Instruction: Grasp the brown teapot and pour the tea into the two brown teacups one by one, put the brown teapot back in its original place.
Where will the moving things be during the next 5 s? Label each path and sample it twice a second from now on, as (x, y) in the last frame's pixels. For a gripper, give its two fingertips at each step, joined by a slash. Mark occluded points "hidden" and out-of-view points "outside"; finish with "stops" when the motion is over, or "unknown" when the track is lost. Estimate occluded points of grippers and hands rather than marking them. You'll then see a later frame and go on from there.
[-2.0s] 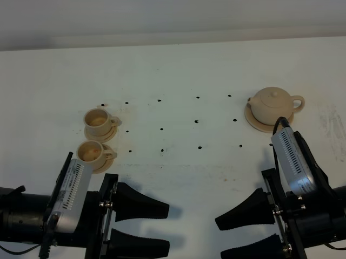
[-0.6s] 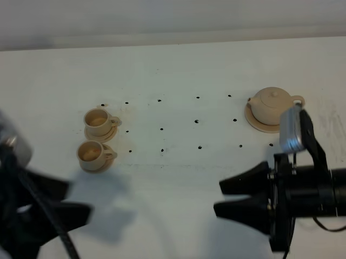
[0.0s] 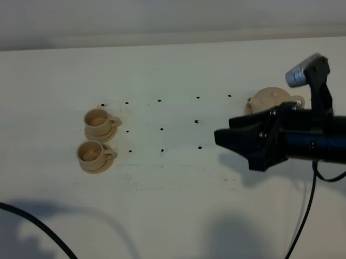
right gripper: (229, 124)/(215, 138) (230, 101)/(222, 112) (232, 78)/(228, 87) (237, 67)/(240, 77) (248, 70)/(260, 87) (253, 86)/(275, 107) (285, 96)/(307, 112) (295, 96)/(320, 107) (293, 96)/(319, 101) (295, 99)/(320, 103) (294, 101)/(317, 107)

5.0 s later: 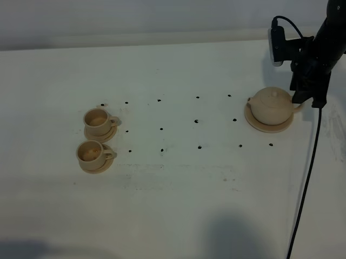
brown teapot: (274, 106) (274, 106) (274, 106) (273, 106) (272, 106) (271, 107) (266, 107) (248, 93) (202, 89) (155, 91) (137, 95)
right gripper: (294, 101)/(317, 107) (297, 101)/(321, 106) (295, 105)/(319, 110) (295, 104)/(318, 111) (294, 104)/(317, 111) (294, 107)/(313, 112) (289, 107)/(305, 112) (270, 96)/(283, 104) (223, 94)/(231, 104) (177, 95)/(182, 104) (158, 95)/(161, 102)

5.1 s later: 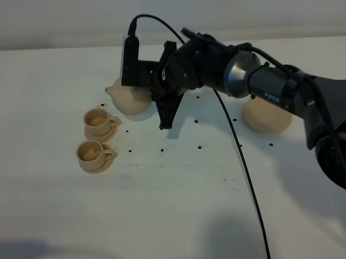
brown teapot: (132, 96) (130, 95) (127, 97) (122, 95) (117, 93) (117, 93) (116, 94) (115, 94) (111, 87) (109, 87) (107, 91)
right gripper: (154, 96)/(156, 101) (151, 92)/(153, 98) (148, 90)/(149, 96) (142, 86)/(144, 92) (136, 81)/(138, 87) (134, 81)/(137, 86) (132, 80)/(136, 85) (130, 79)/(134, 84) (126, 73)/(130, 78) (125, 73)/(129, 78) (121, 76)/(125, 80)

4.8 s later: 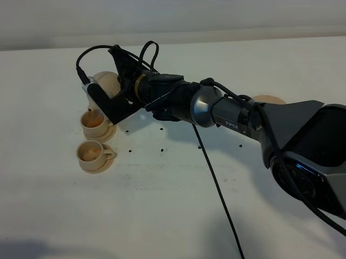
brown teapot: (107, 91) (108, 91) (109, 91) (109, 89) (110, 88) (107, 81) (107, 81) (107, 82) (109, 87) (109, 90) (114, 82)
right gripper: (122, 76)/(125, 80) (121, 75)/(125, 79) (121, 73)/(125, 77) (121, 72)/(125, 76) (122, 70)/(126, 74) (119, 64)/(123, 67) (118, 63)/(123, 67) (119, 64)/(123, 68) (121, 70)/(125, 74) (121, 74)/(126, 78) (131, 72)/(134, 77)

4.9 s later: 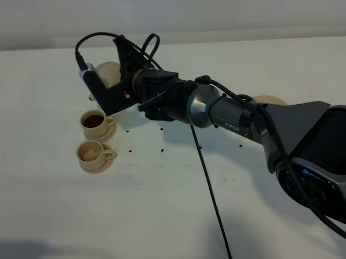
brown teapot: (111, 82) (128, 86) (128, 122) (143, 123) (132, 123) (113, 117) (108, 120) (107, 121) (106, 121) (111, 118) (111, 119)
right gripper: (128, 70)/(131, 75) (149, 83)/(150, 89) (148, 122)/(151, 128) (161, 124)/(164, 130) (153, 120)/(155, 127) (132, 107)/(135, 113) (125, 107)/(128, 112) (121, 105)/(125, 110) (117, 104)/(122, 108) (121, 101)/(125, 104) (121, 101)/(125, 104)

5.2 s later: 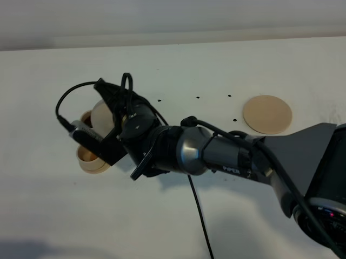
brown teapot: (110, 119) (103, 121) (101, 119) (100, 118) (100, 117) (99, 116) (99, 116) (99, 116) (99, 116) (102, 119) (107, 122)
right gripper: (120, 101)/(124, 105) (113, 100)/(118, 103) (110, 96)/(116, 99) (109, 95)/(114, 98) (108, 94)/(113, 96) (107, 92)/(112, 94) (106, 92)/(111, 94) (106, 92)/(111, 94) (106, 92)/(112, 94) (111, 96)/(116, 100) (118, 101)/(123, 105)

